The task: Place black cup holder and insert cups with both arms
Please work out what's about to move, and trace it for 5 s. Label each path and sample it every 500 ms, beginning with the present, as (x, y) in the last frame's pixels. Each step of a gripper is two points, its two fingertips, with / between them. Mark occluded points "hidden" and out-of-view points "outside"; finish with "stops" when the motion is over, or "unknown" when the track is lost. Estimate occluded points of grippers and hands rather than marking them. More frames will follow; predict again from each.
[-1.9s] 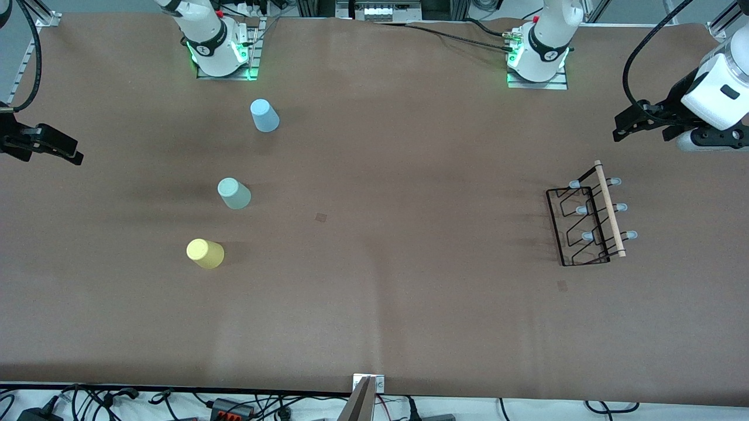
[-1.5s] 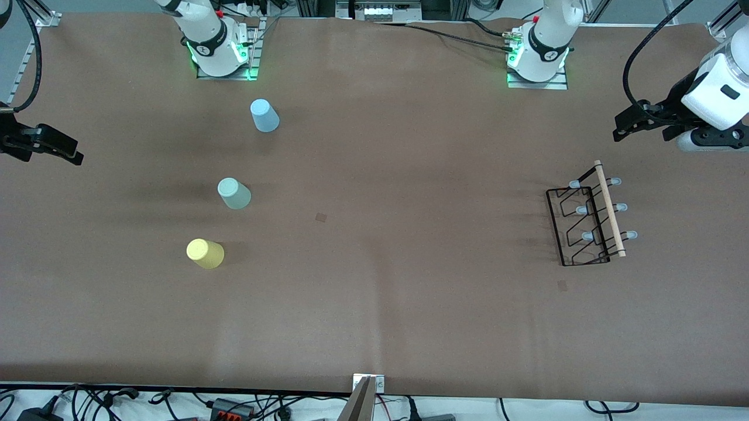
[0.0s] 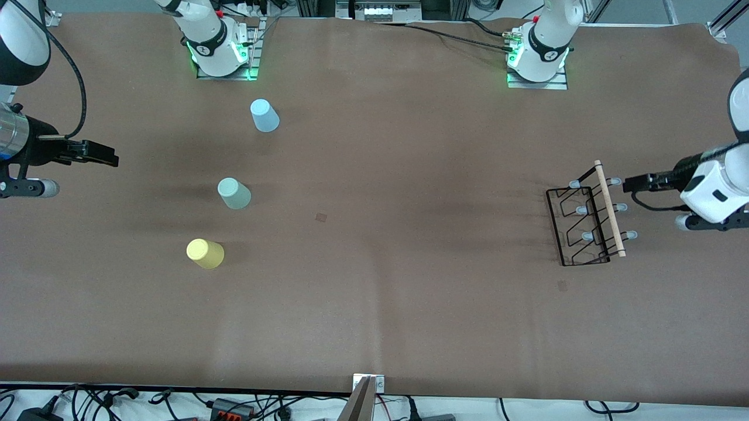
black wire cup holder with wooden handle: (590, 219) (590, 219) (590, 219) (590, 219) (590, 218) (590, 218) (582, 217) (521, 217) (428, 206) (378, 191) (376, 190)
robot's left gripper: (625, 187)/(665, 185) (612, 207)/(649, 205) (599, 205)/(622, 206) (599, 204)/(616, 204) (600, 203)/(609, 204) (601, 203)/(607, 204) (600, 197)/(607, 198) (533, 196)/(540, 198) (431, 177)/(437, 178) (371, 169)/(377, 169) (367, 171)/(377, 171)
robot's right gripper: (72, 161)/(115, 162) (83, 156)/(125, 157) (91, 146)/(132, 147) (94, 143)/(134, 144) (94, 142)/(134, 143) (98, 143)/(138, 144) (108, 150)/(148, 152) (164, 181)/(200, 186) (186, 193)/(219, 197) (200, 193)/(232, 193) (211, 194)/(242, 193)

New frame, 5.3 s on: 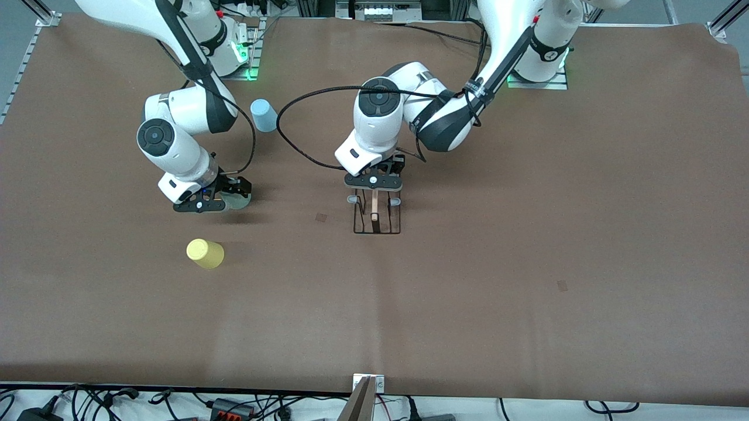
pale green cup: (234, 193) (234, 193) (235, 194) (236, 195) (236, 193) (290, 171) (335, 154) (352, 152) (356, 156) stops
robot's left gripper: (360, 173)/(384, 175) (366, 155)/(403, 157) (450, 167)/(491, 172) (547, 164)/(592, 169) (611, 177)/(661, 181) (621, 179)/(671, 182) (627, 158)/(675, 158) (623, 154)/(670, 154) (616, 156)/(664, 157) stops
robot's right gripper: (214, 196)/(244, 195) (215, 191)/(245, 190) (216, 191)/(245, 190) (221, 191)/(242, 191) (214, 188)/(237, 188) (280, 160)/(303, 165) (330, 137)/(352, 144) (339, 141)/(360, 149) (344, 146)/(366, 153) (339, 147)/(369, 157) (260, 176)/(294, 182)

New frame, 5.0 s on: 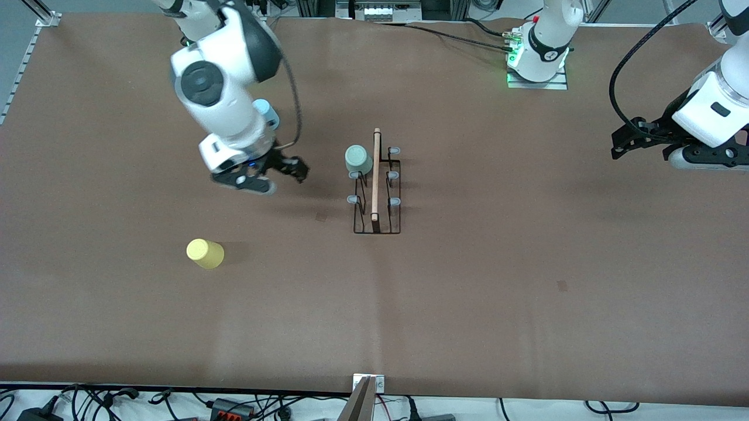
yellow cup: (205, 253) (205, 253) (205, 253) (205, 253) (205, 253) (206, 254) (226, 244) (265, 226) (304, 207) (329, 200) (343, 203)
robot's right gripper: (268, 172)/(301, 180) (180, 209)/(215, 211) (158, 235)/(192, 233) (168, 248)/(200, 246) (178, 254)/(210, 252) (184, 254)/(216, 252) (190, 257)/(212, 255) (207, 247)/(230, 245) (284, 202)/(309, 205) (328, 195)/(352, 200) (340, 203)/(363, 208)

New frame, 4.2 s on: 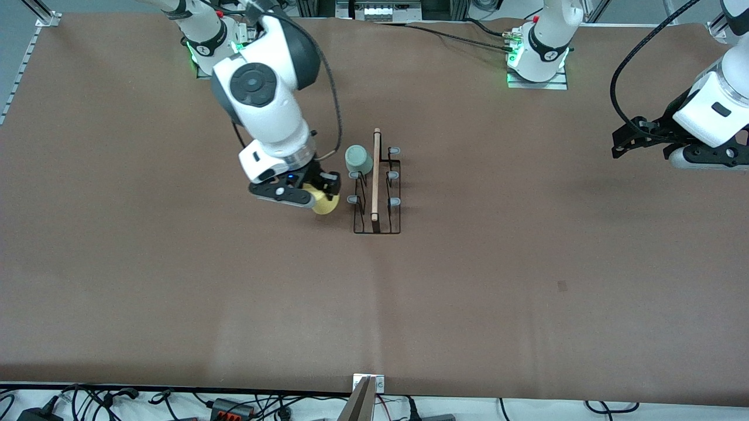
yellow cup: (322, 199) (336, 202) (349, 204) (357, 206) stops
robot's right gripper: (306, 192)/(331, 197) (334, 202)/(358, 207) (344, 202)/(367, 206) (342, 201)/(369, 206) (316, 201)/(350, 210) (186, 195)/(226, 207) (56, 167)/(100, 179) outside/(39, 140) (8, 138)/(58, 145) (26, 138)/(76, 144) (28, 142)/(77, 148)

